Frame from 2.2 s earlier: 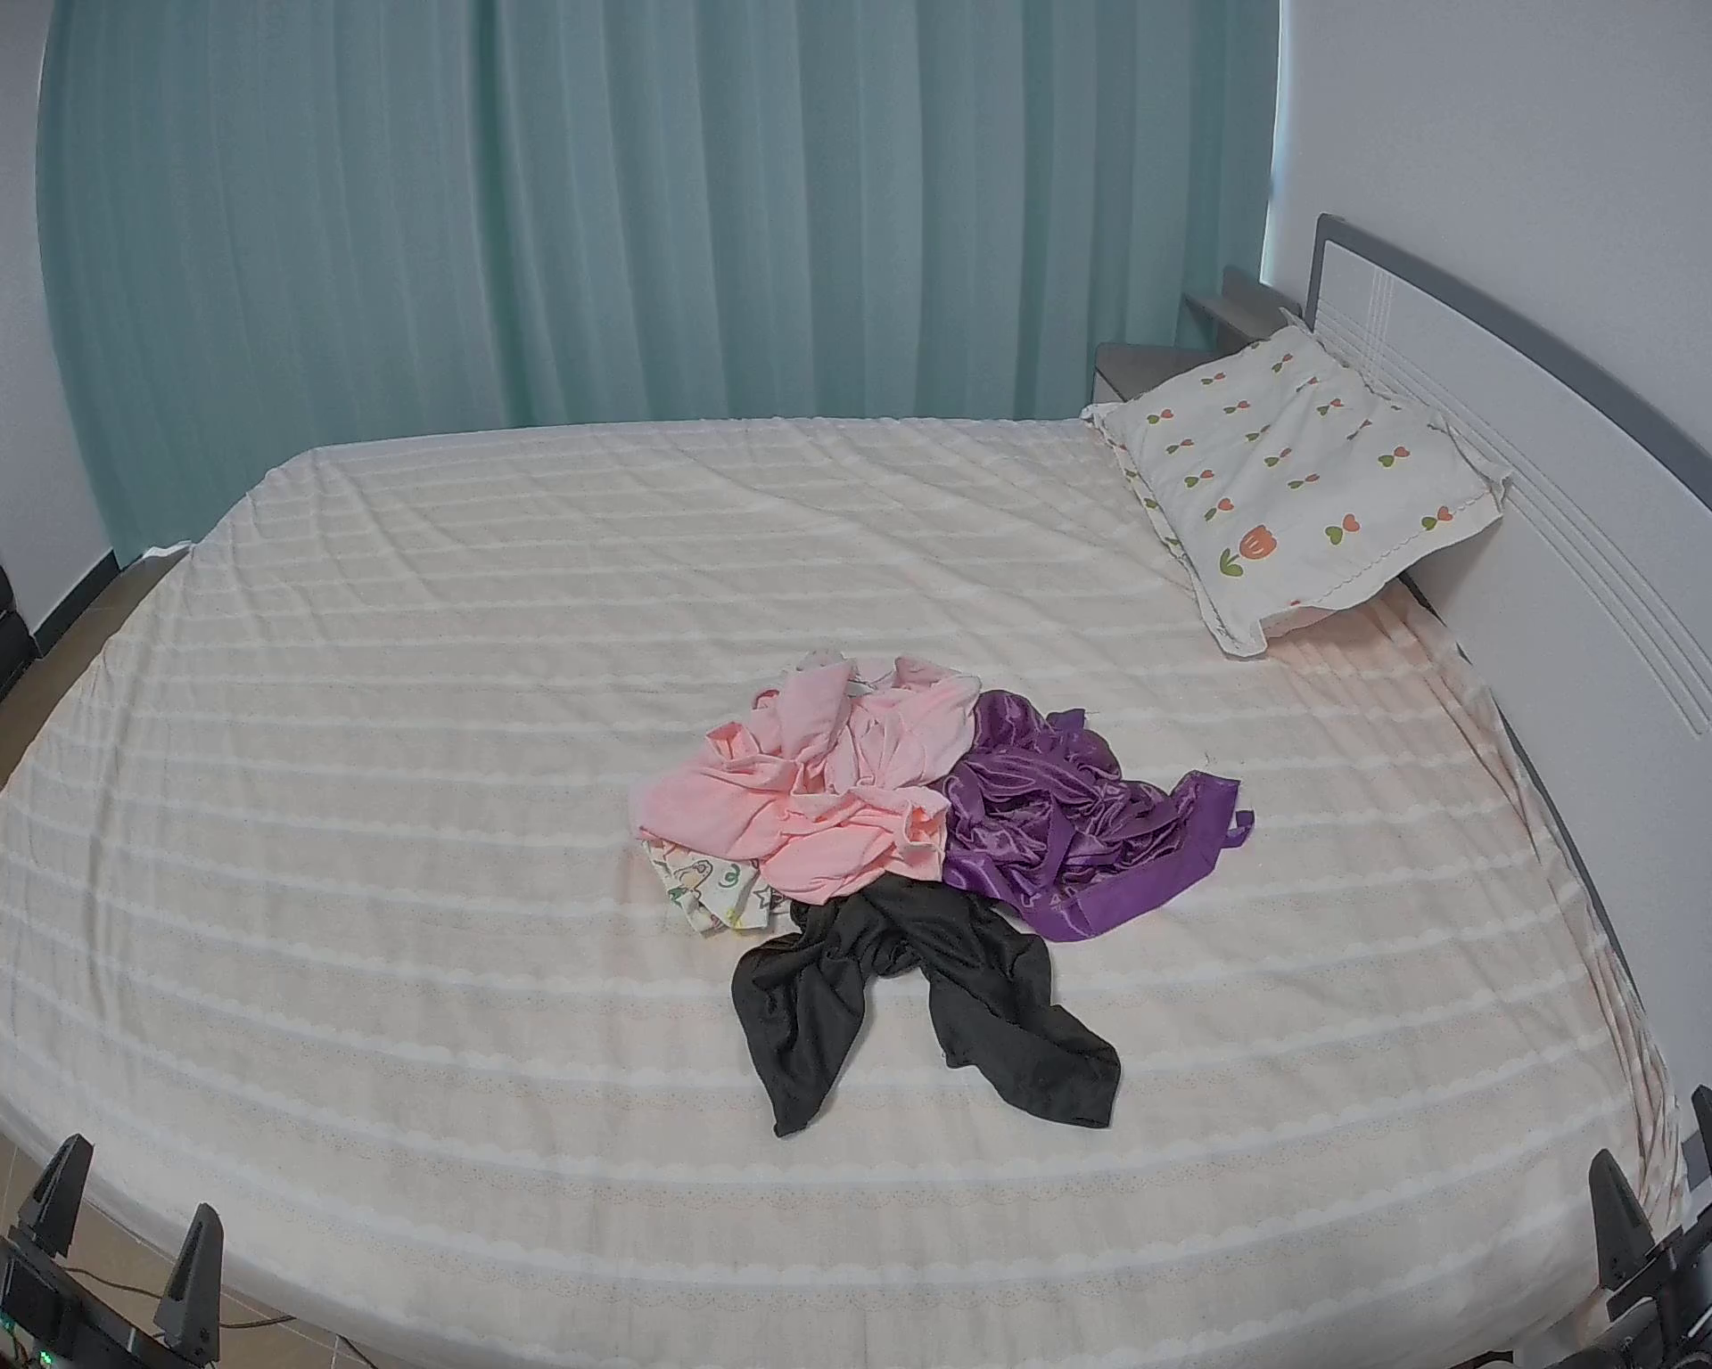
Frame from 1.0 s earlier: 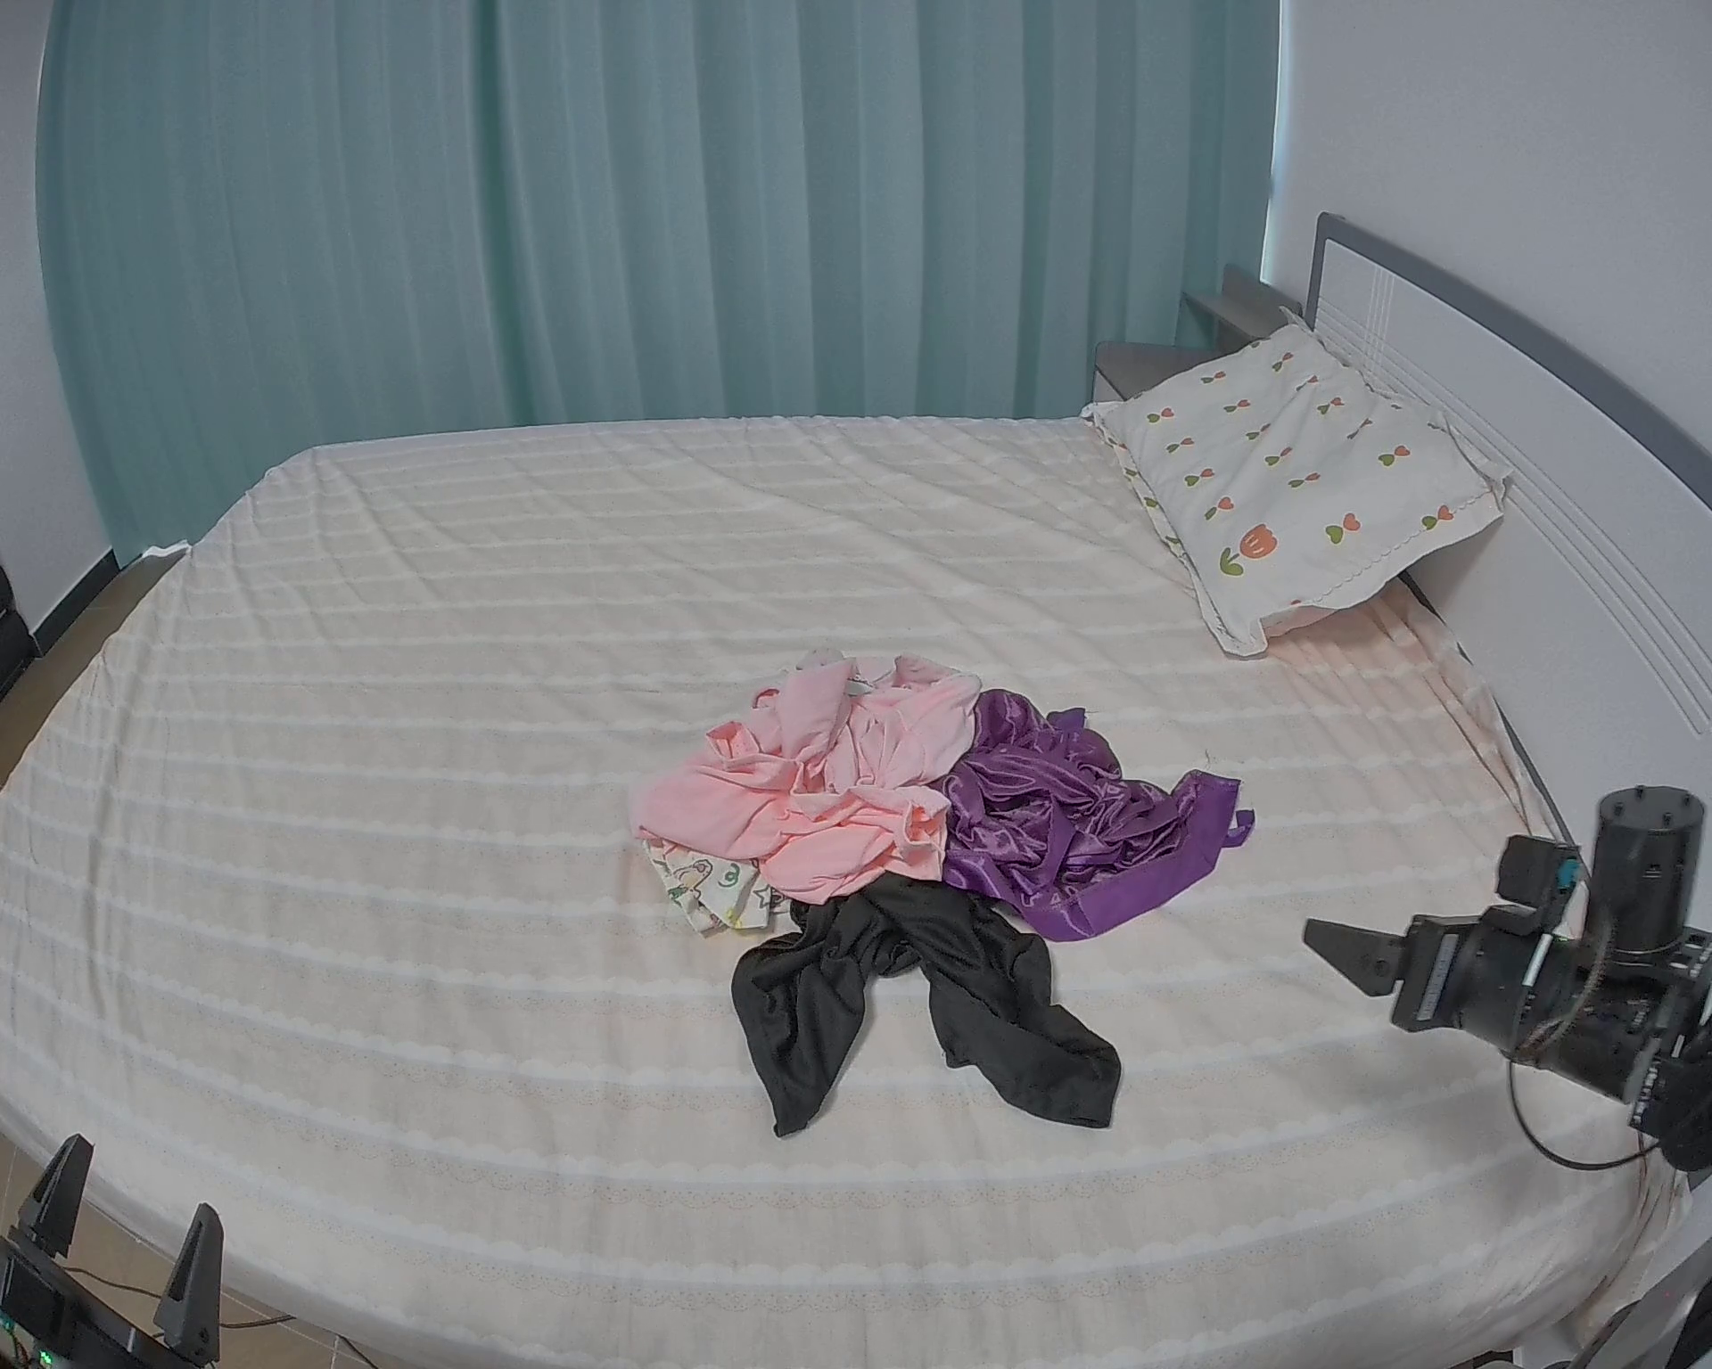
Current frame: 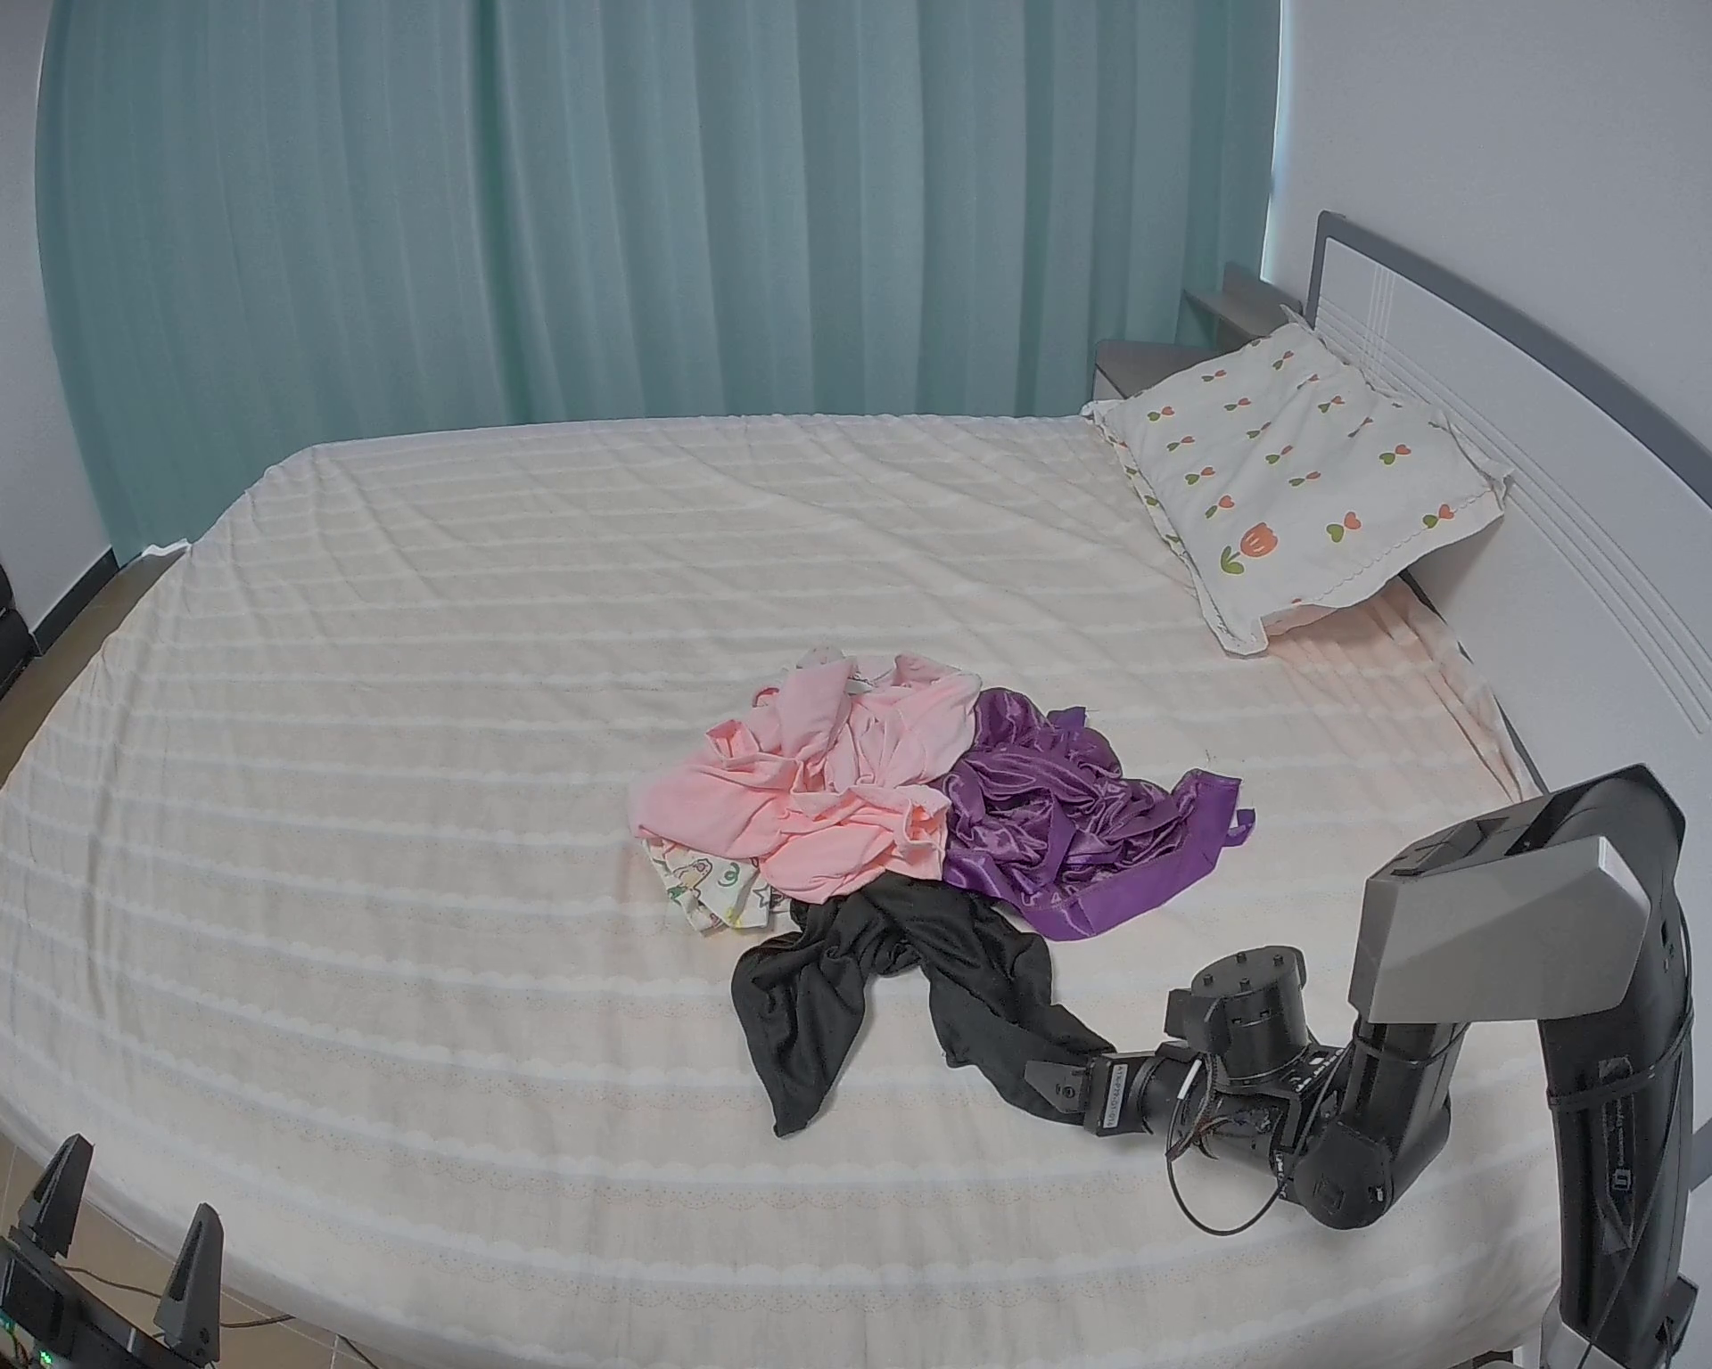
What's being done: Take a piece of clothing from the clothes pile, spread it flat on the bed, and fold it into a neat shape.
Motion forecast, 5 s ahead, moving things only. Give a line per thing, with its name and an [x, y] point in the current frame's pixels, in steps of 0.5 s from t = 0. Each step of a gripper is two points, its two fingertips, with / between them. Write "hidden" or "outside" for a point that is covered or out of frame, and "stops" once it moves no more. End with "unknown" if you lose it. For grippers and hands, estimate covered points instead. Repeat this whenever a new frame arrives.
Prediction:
robot's left gripper: [86, 1141]/[208, 1210] [86, 1141]/[208, 1209] [85, 1141]/[208, 1209] [82, 1137]/[212, 1213] [64, 1076]/[176, 1158] [265, 1125]/[385, 1201] [422, 1081]/[547, 1111] [607, 1075]/[740, 1069] [722, 1068]/[850, 1059] [787, 1072]/[795, 1071] [751, 1008]/[760, 1006]
robot's right gripper: [1035, 1062]/[1142, 1056] [996, 1082]/[1093, 1075] [1069, 1052]/[1074, 1054] [1111, 1103]/[1116, 1106] [1108, 1125]/[1112, 1127] [1108, 1138]/[1113, 1140] [1107, 1143]/[1112, 1145] [1106, 1145]/[1110, 1147] [1103, 1146]/[1107, 1148] [1102, 1147]/[1107, 1149] [1097, 1086]/[1102, 1089]

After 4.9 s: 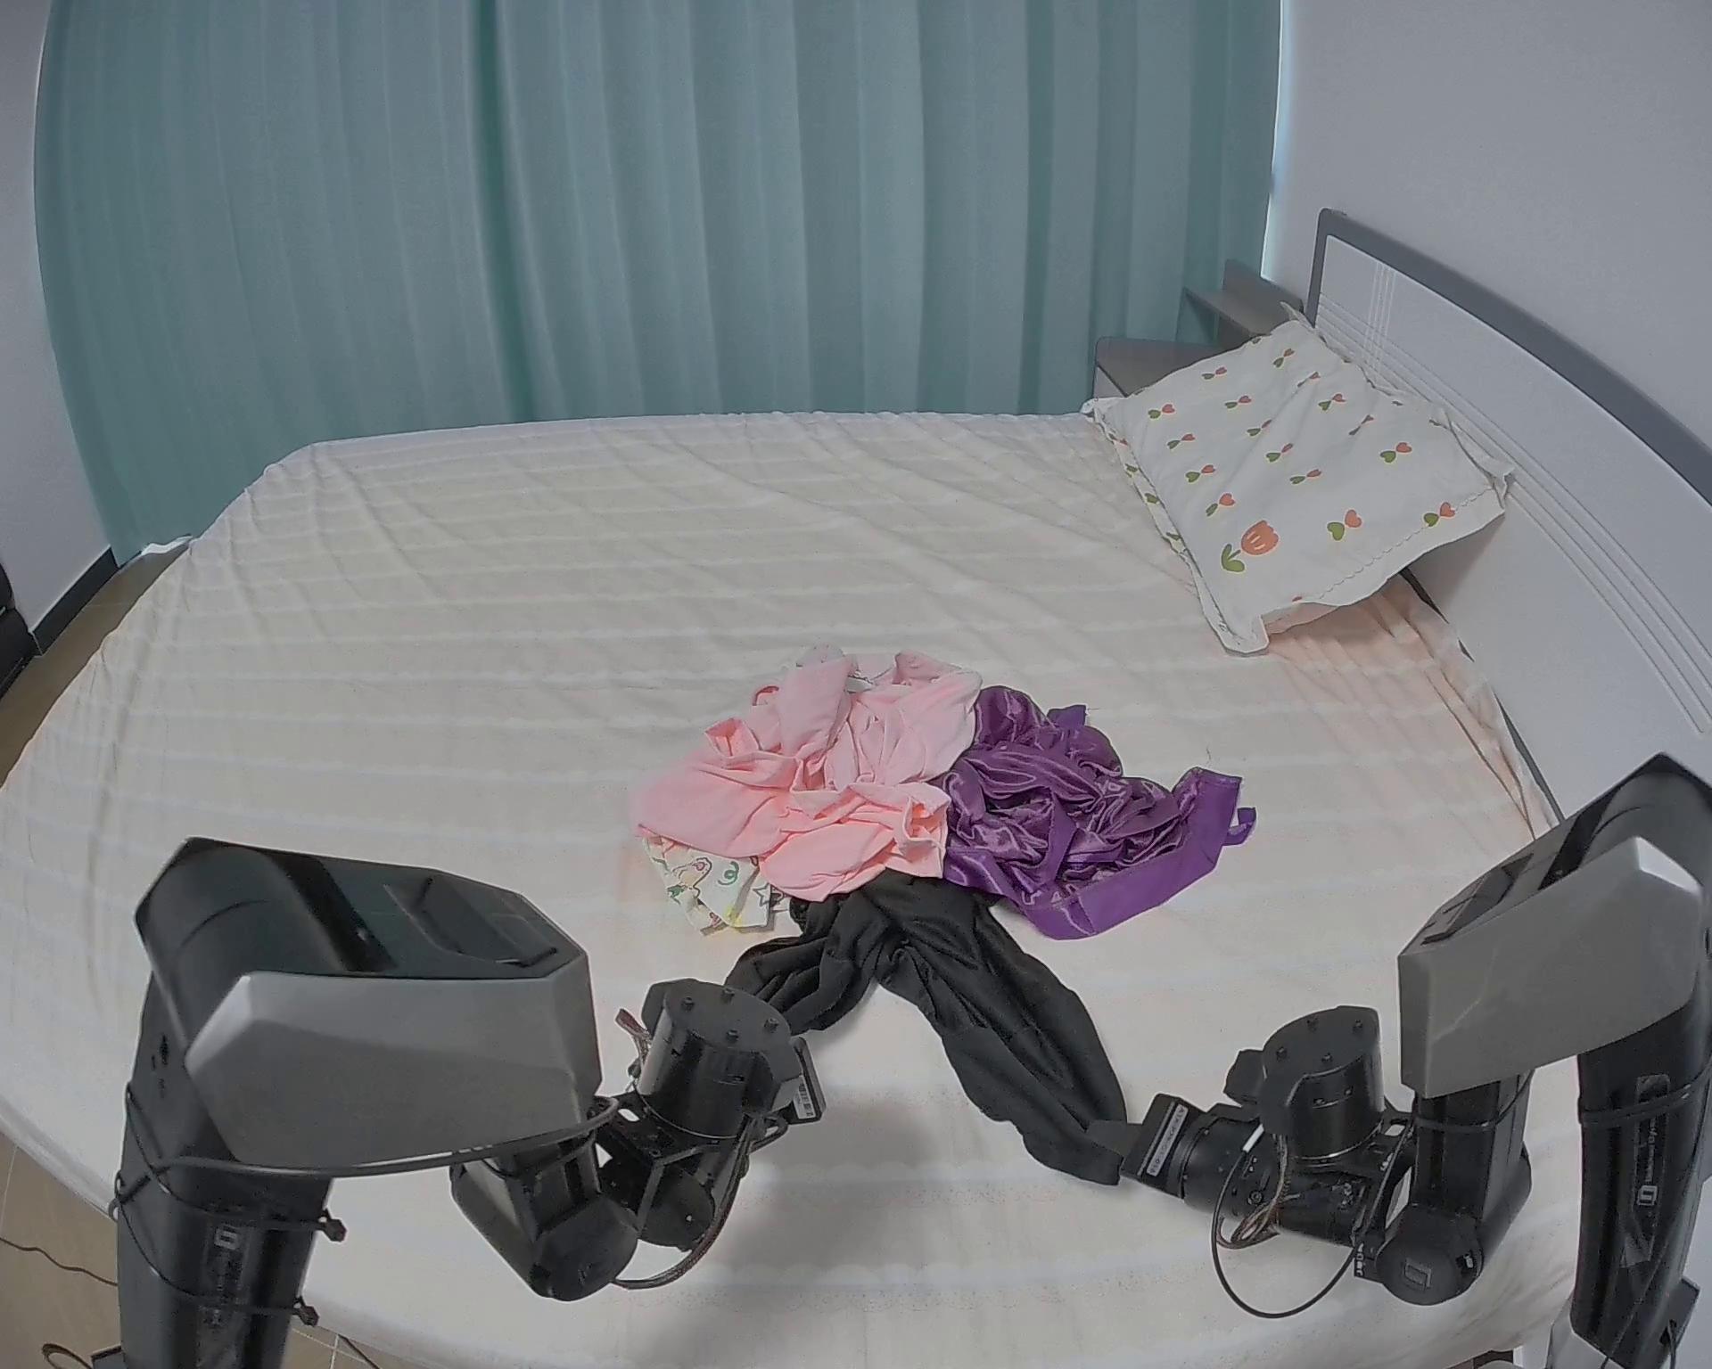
black T-shirt: [928, 1000] [950, 869] [936, 964] [912, 1072] [922, 1098] [920, 1084] [940, 1079] [959, 1072] [970, 1063] [978, 1055] [974, 1049]
robot's left gripper: [755, 1032]/[763, 1031] [729, 800]/[739, 797] [625, 655]/[635, 651] [652, 790]/[661, 786] [636, 862]/[646, 860] [645, 883]/[655, 881] [629, 874]/[638, 872] [605, 849]/[614, 845] [599, 846]/[608, 843] stops
robot's right gripper: [1095, 1124]/[1100, 1126] [1144, 755]/[1147, 758] [1201, 651]/[1202, 655] [1091, 832]/[1093, 834] [1078, 893]/[1081, 895] [1075, 905]/[1078, 907] [1076, 902]/[1079, 903] [1077, 889]/[1081, 891] [1075, 883]/[1079, 885] [1067, 891]/[1071, 892] [1065, 895]/[1070, 896]

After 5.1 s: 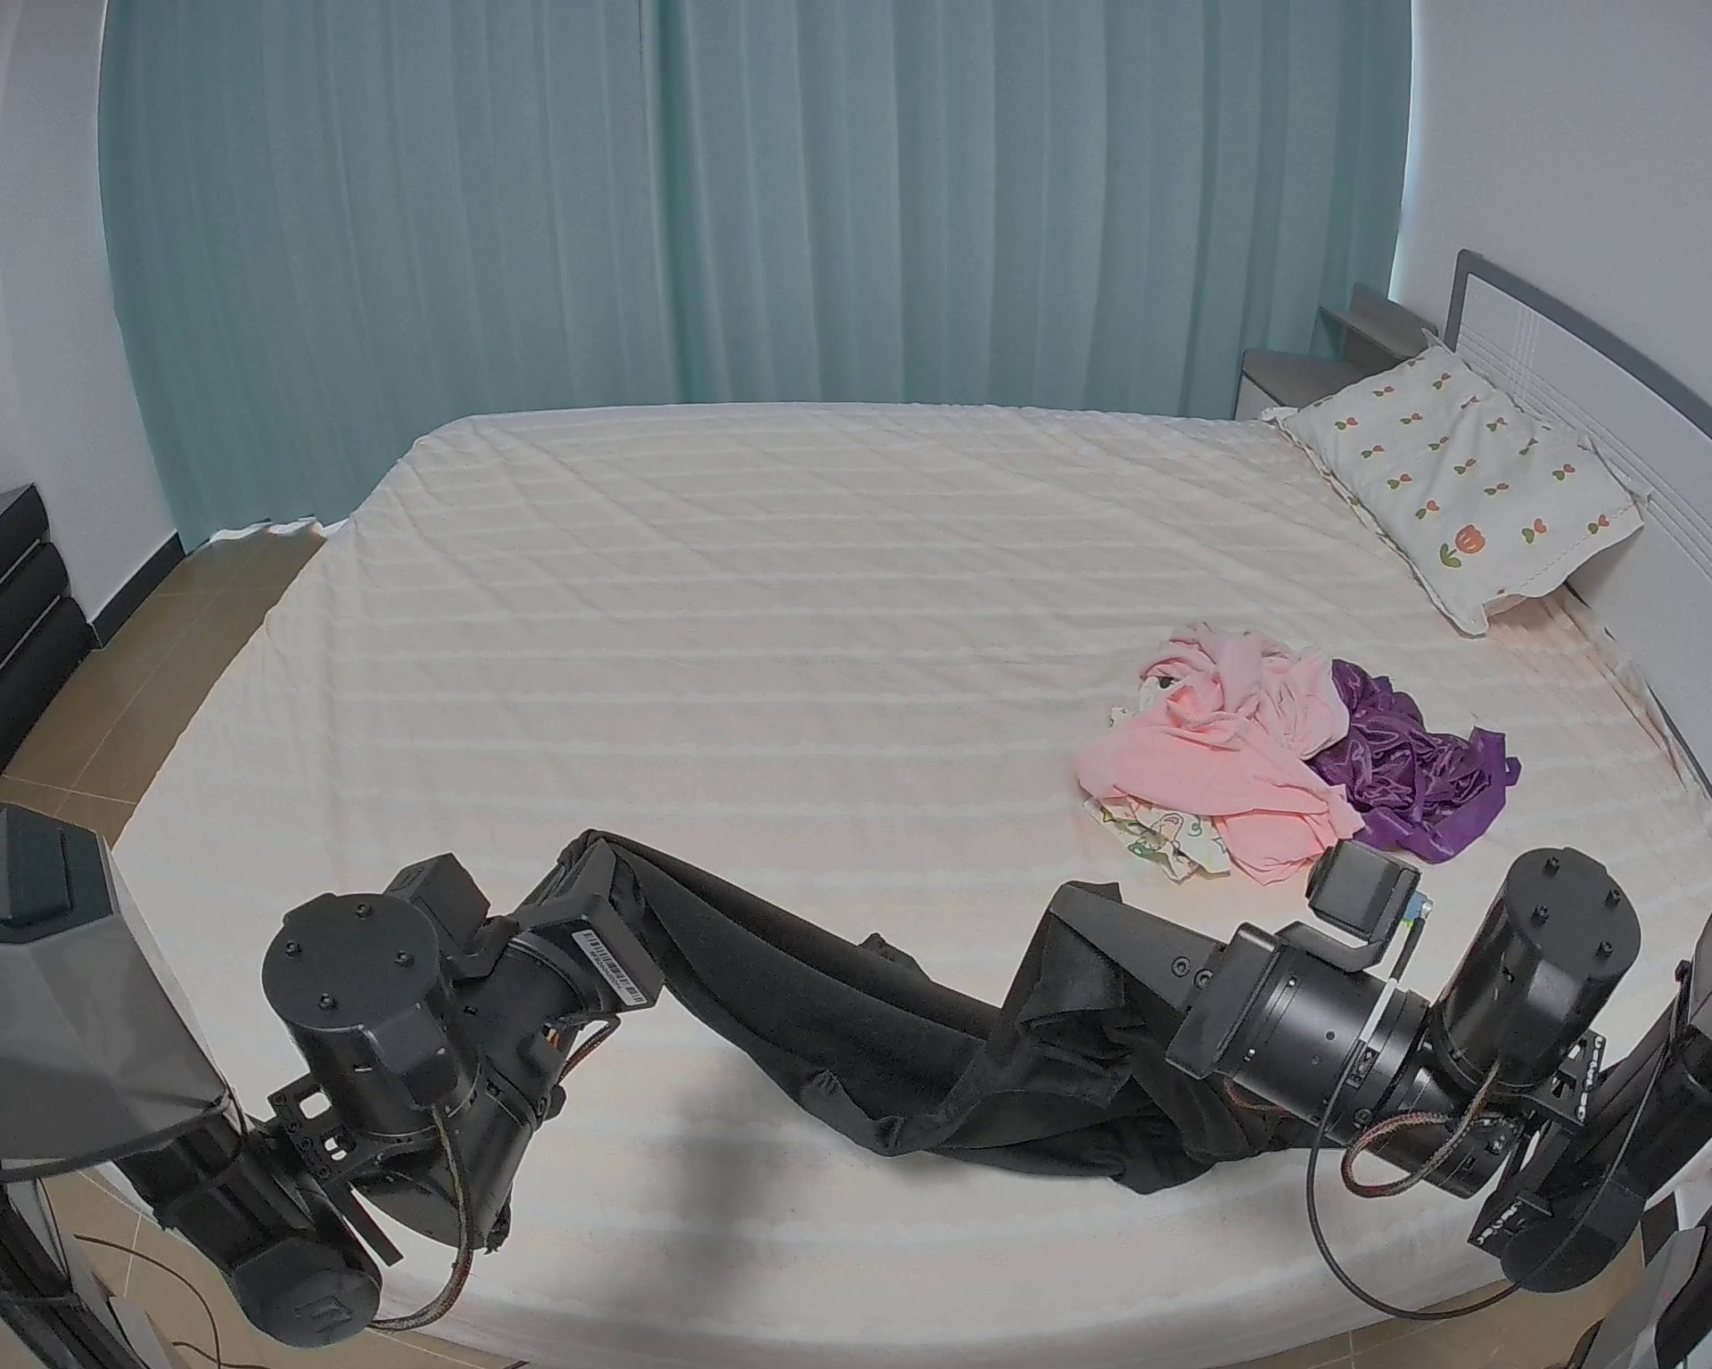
black T-shirt: [974, 1048] [971, 1046] [967, 1044] [951, 1038] [982, 1003] [1076, 872] [1010, 820] [968, 894] [948, 982] [939, 1031] [931, 1069]
robot's left gripper: [591, 854]/[601, 851] [592, 856]/[601, 853] [604, 877]/[613, 874] [647, 901]/[657, 899] [645, 859]/[656, 857] [577, 660]/[588, 656] [525, 580]/[535, 575] [563, 680]/[572, 676] [612, 765]/[619, 761] [570, 857]/[678, 806] [496, 847]/[596, 790]
robot's right gripper: [1065, 895]/[1069, 896] [1065, 897]/[1069, 898] [1080, 918]/[1084, 919] [1108, 957]/[1112, 957] [1248, 905]/[1246, 903] [1377, 284]/[1375, 292] [1283, 226]/[1286, 232] [1187, 319]/[1192, 323] [1135, 491]/[1140, 494] [1064, 648]/[1152, 692] [1148, 663]/[1228, 722]

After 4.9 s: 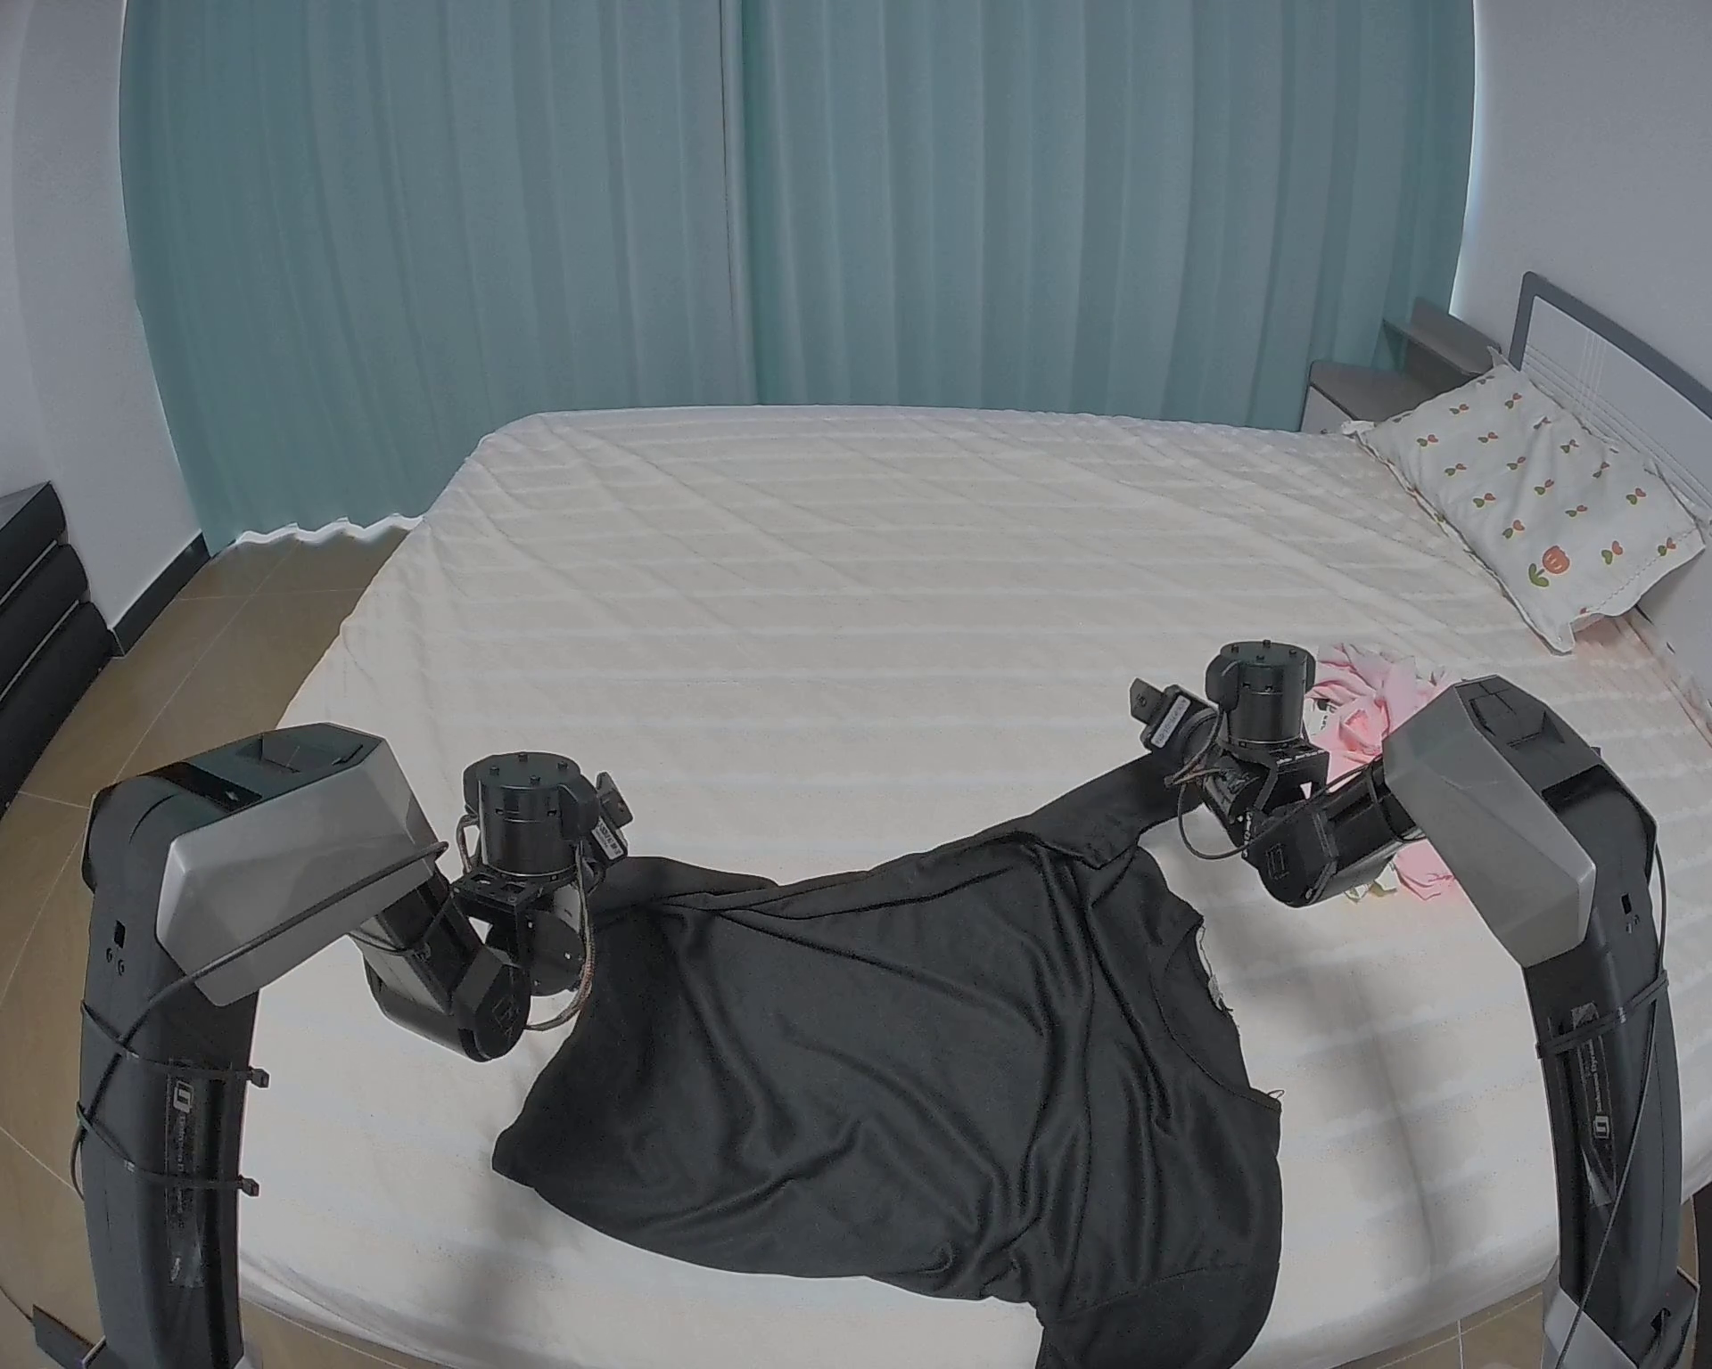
robot's left gripper: [505, 841]/[605, 784] [498, 895]/[594, 830] [478, 1065]/[573, 1002] [476, 1147]/[570, 1092] [495, 1165]/[547, 1141] [480, 1228]/[486, 1226] [469, 1259]/[476, 1258] [470, 1253]/[478, 1252] [493, 1268]/[500, 1268] [523, 1298]/[530, 1297] [482, 1300]/[591, 1297]
robot's right gripper: [1140, 686]/[1226, 737] [1142, 686]/[1217, 752] [1195, 882]/[1271, 943] [1225, 930]/[1288, 1001] [1220, 935]/[1283, 1005] [1197, 965]/[1270, 1011] [1162, 971]/[1242, 1010] [1214, 990]/[1222, 993] [1283, 935]/[1288, 936] [1310, 835]/[1314, 836] [1262, 853]/[1321, 868]

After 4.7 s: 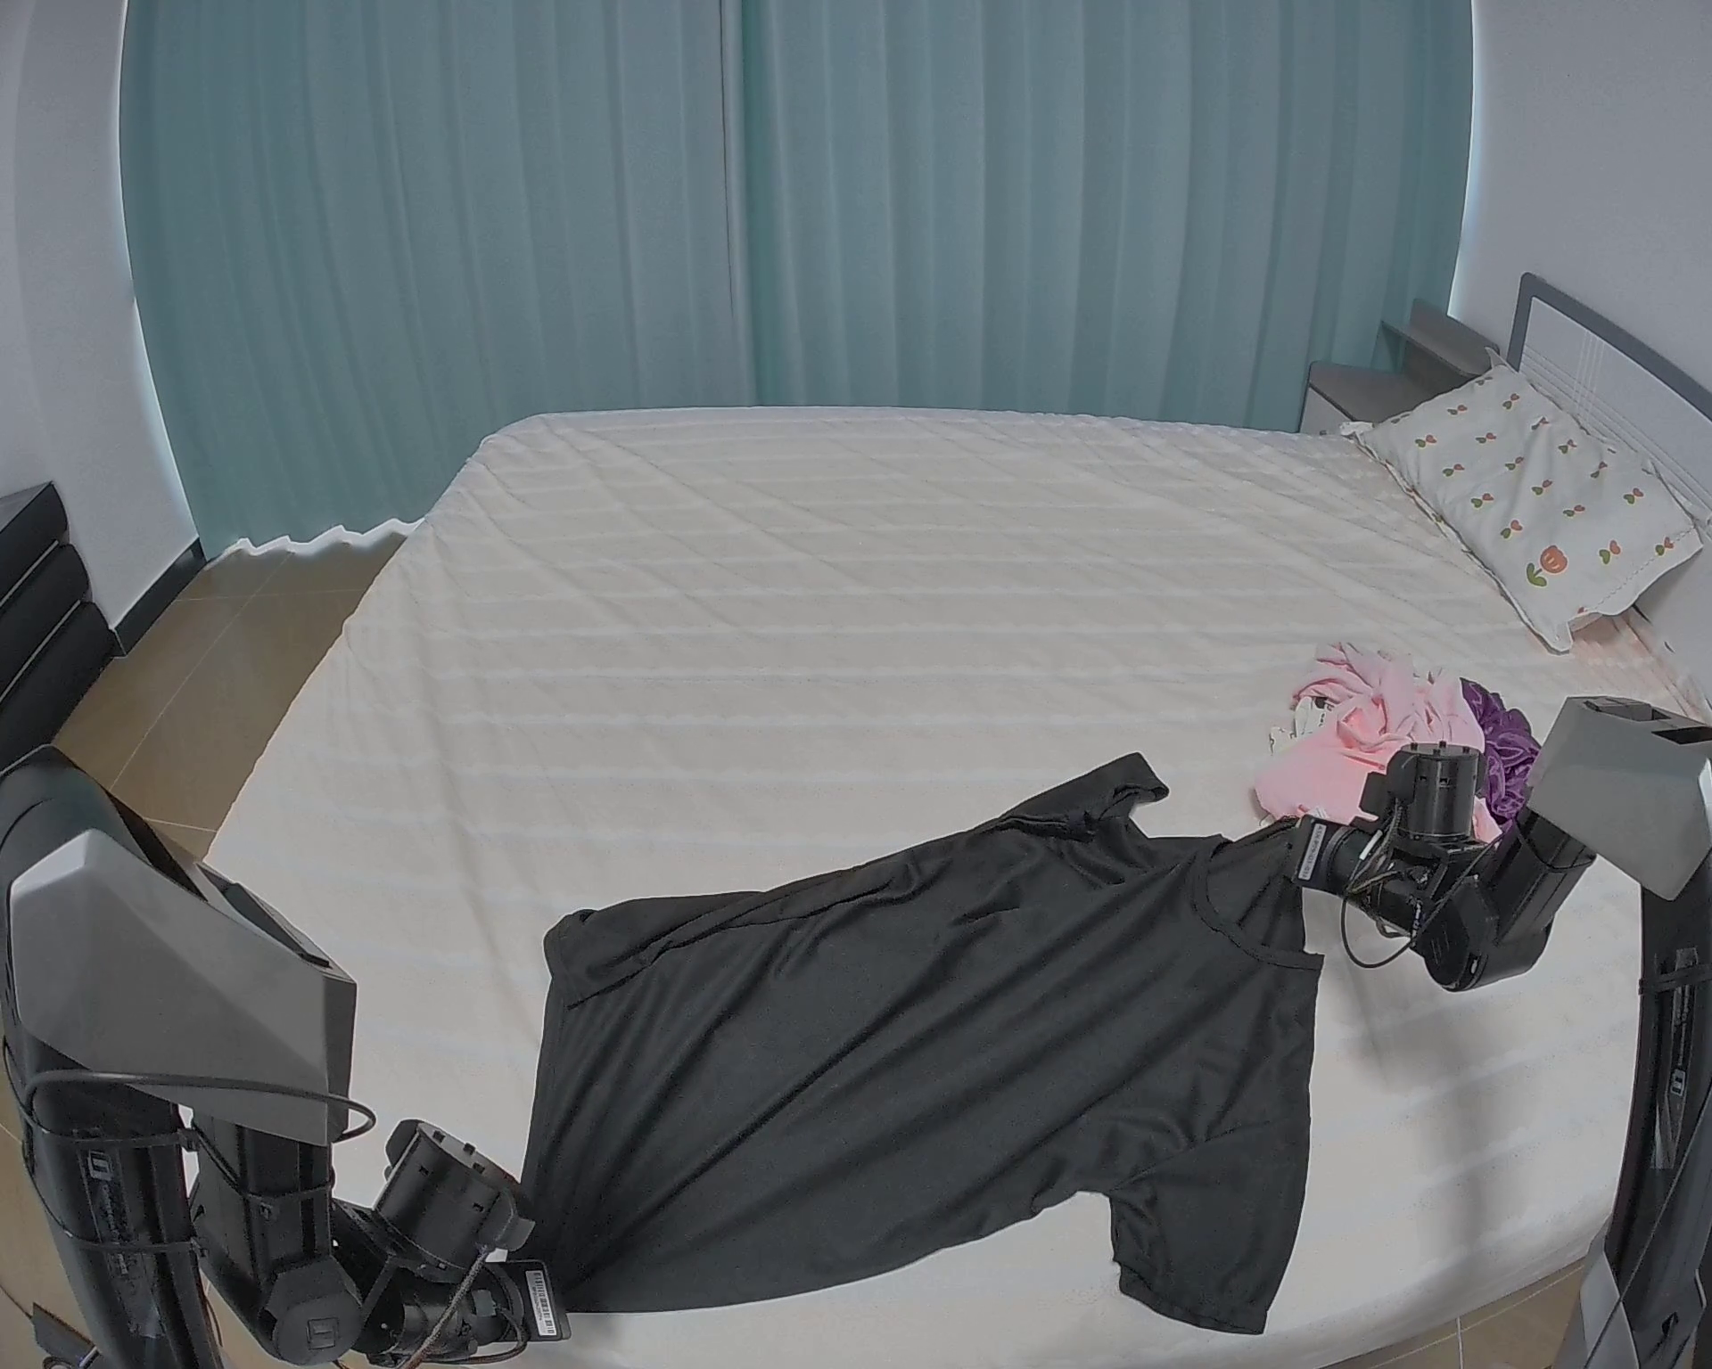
black T-shirt: [944, 1051] [944, 1053] [943, 1042] [942, 1003] [940, 977] [939, 976] [939, 976] [945, 984] [950, 1001] [950, 1020] [949, 1035]
robot's left gripper: [528, 1300]/[536, 1300] [474, 1278]/[599, 1269] [467, 1216]/[583, 1186] [486, 1246]/[596, 1206] [510, 1213]/[615, 1163] [551, 1172]/[557, 1168] [547, 1178]/[553, 1175] [547, 1182]/[553, 1178] [521, 1206]/[528, 1204] [510, 1246]/[517, 1245] [459, 1258]/[571, 1234]
robot's right gripper: [1300, 834]/[1304, 835] [1270, 842]/[1346, 883] [1248, 983]/[1322, 1041] [1226, 1073]/[1305, 1123] [1214, 1116]/[1297, 1160] [1211, 1171]/[1303, 1193] [1175, 1198]/[1267, 1214] [1270, 1240]/[1275, 1240] [1331, 1277]/[1337, 1276] [1351, 1291]/[1356, 1289] [1297, 1266]/[1399, 1247]

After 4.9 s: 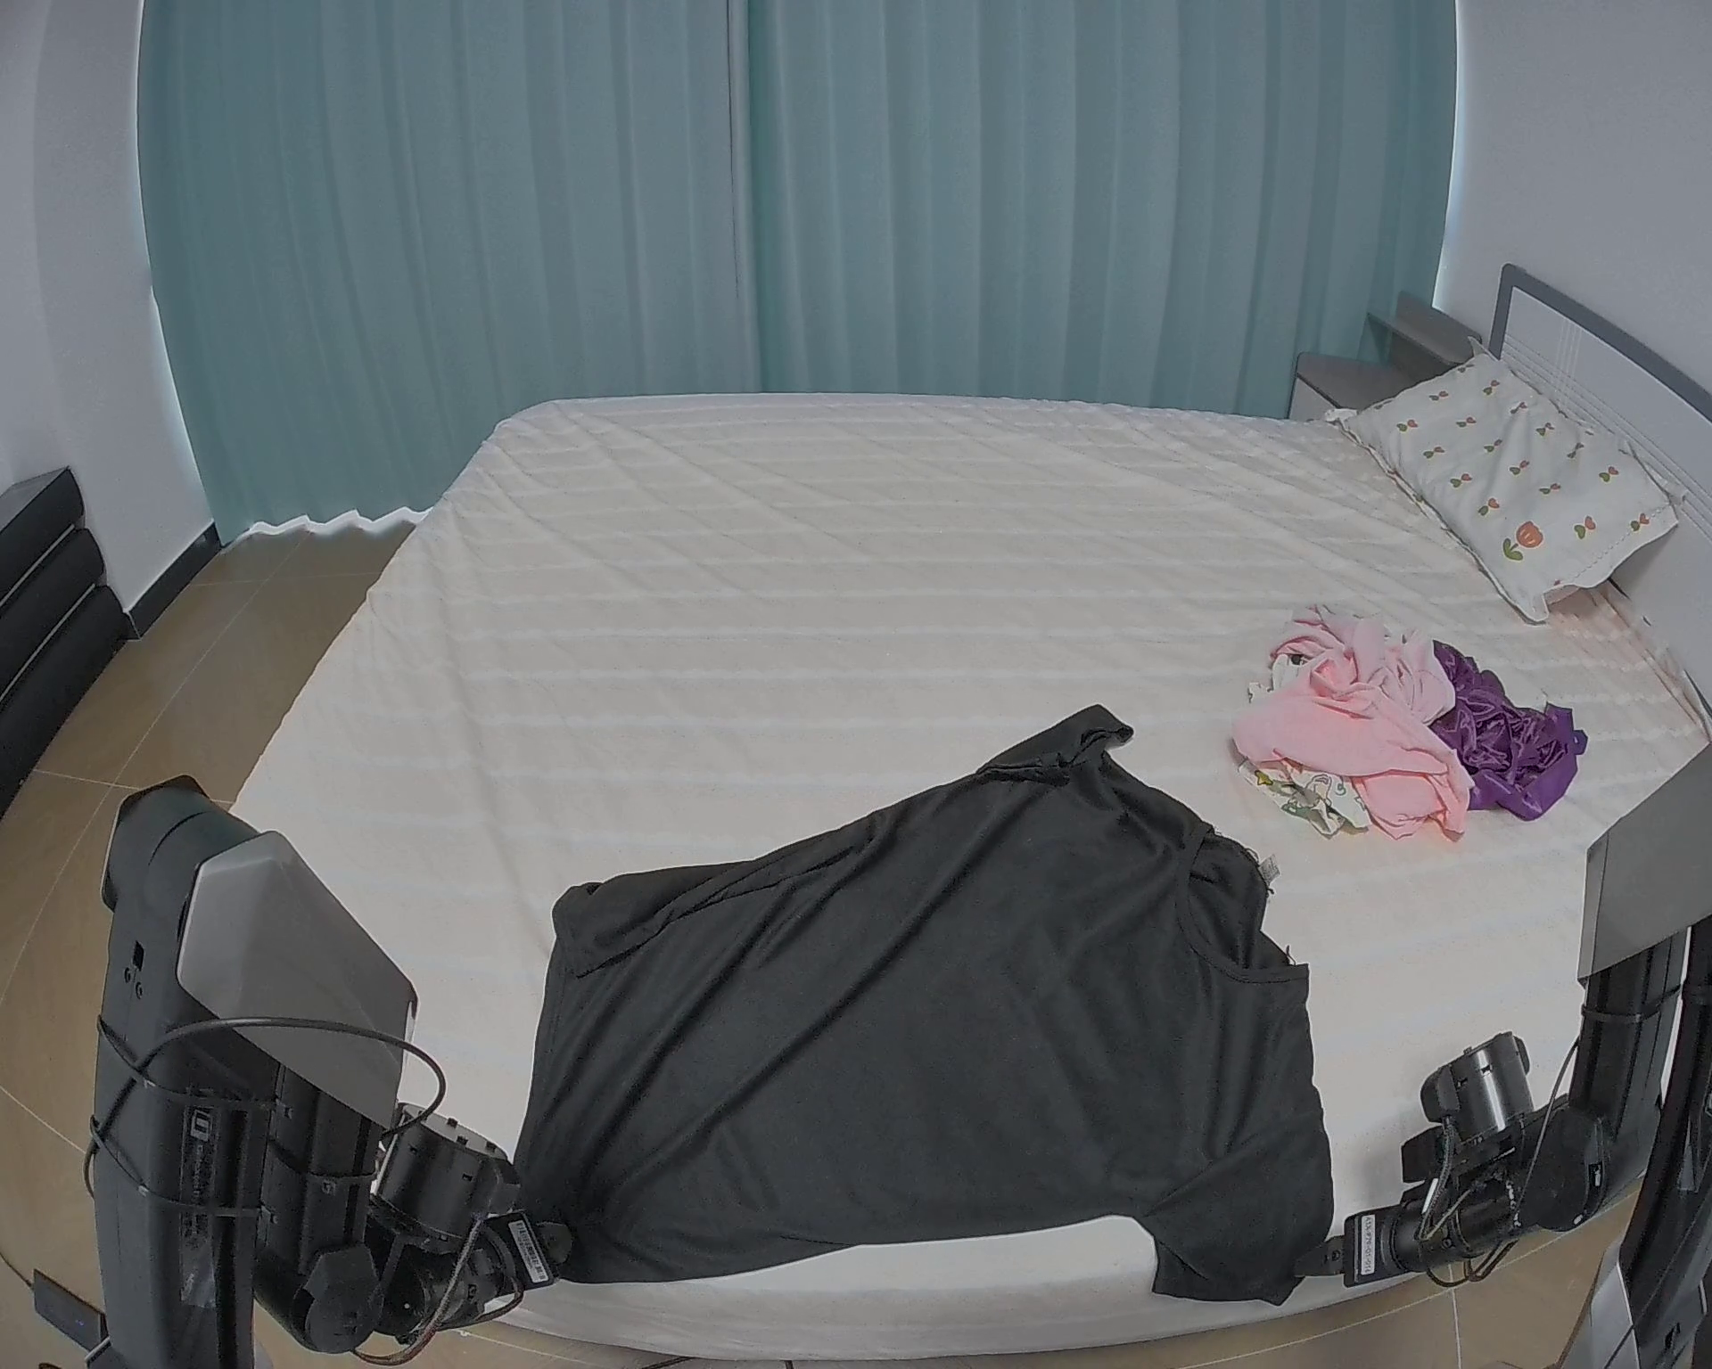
black T-shirt: [950, 1035] [948, 1036] [947, 1037] [949, 1108] [950, 1128] stops
robot's left gripper: [466, 1258]/[562, 1237] [449, 1189]/[555, 1149] [437, 1117]/[536, 1065] [448, 1123]/[541, 1066] [509, 1056]/[604, 997] [555, 1073]/[659, 1024] [575, 1089]/[684, 1047] [568, 1014]/[660, 954] [476, 920]/[535, 836] [502, 988]/[577, 919] [539, 964]/[584, 925]
robot's right gripper: [1304, 1269]/[1392, 1251] [1302, 1151]/[1393, 1158] [1275, 1079]/[1359, 1102] [1265, 1098]/[1351, 1119] [1259, 1111]/[1348, 1132] [1257, 1115]/[1346, 1135] [1252, 1117]/[1342, 1136] [1242, 1130]/[1334, 1146] [1237, 1142]/[1331, 1156] stops

